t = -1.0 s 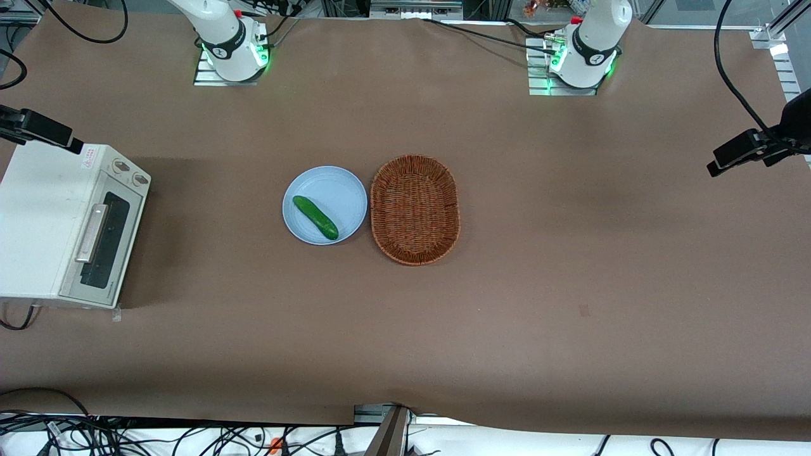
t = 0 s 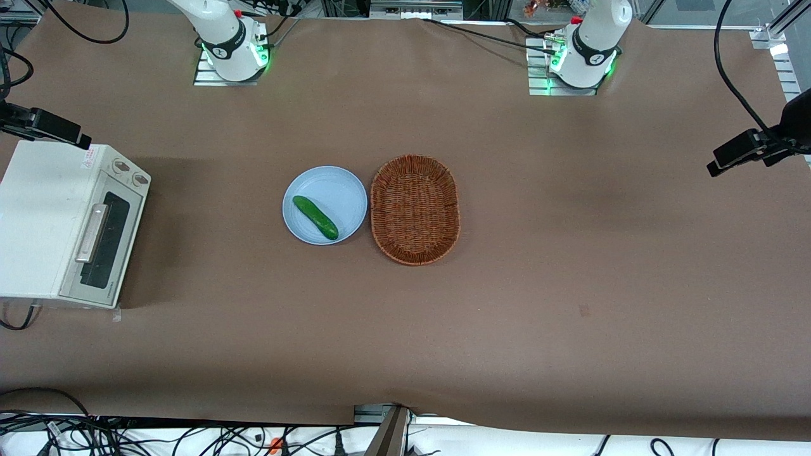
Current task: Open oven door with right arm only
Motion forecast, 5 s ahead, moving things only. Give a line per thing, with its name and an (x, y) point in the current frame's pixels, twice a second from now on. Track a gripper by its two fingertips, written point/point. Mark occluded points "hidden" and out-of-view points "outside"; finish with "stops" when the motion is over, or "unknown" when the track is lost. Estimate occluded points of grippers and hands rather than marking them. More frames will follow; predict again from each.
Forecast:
gripper: (38, 136)/(87, 144) (43, 136)/(93, 144) (51, 138)/(100, 140) (92, 154)/(132, 154) (129, 169)/(140, 169) (140, 197)/(140, 197) (110, 210)/(110, 210) (86, 219)/(87, 218) (84, 224)/(85, 224) (88, 229)/(88, 228) (90, 229)/(90, 229)

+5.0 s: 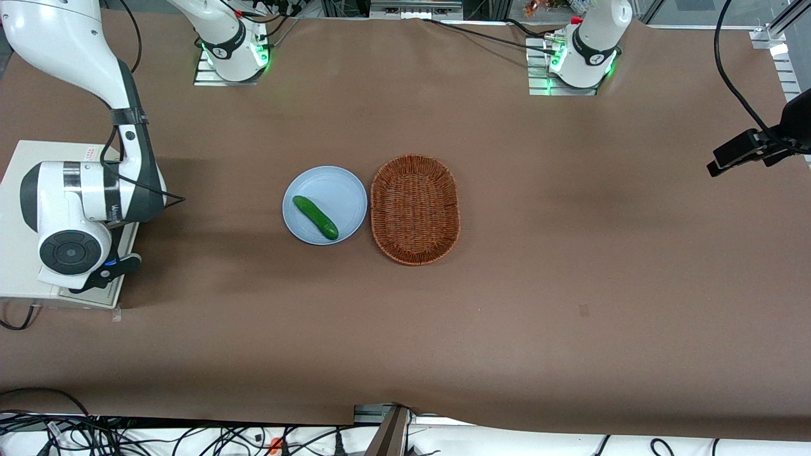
toaster oven door: (105, 241) (108, 241) (114, 241) (127, 242) (138, 245) (147, 248) (156, 251) stops
gripper: (90, 229)/(90, 229) (106, 231)/(107, 231) (125, 235)/(126, 234) (159, 242)/(159, 242) (183, 250)/(184, 250) (192, 253)/(193, 252) (201, 247)/(201, 247) (217, 245)/(217, 245) (181, 248)/(202, 246) (137, 228)/(175, 224) (88, 200)/(130, 190)

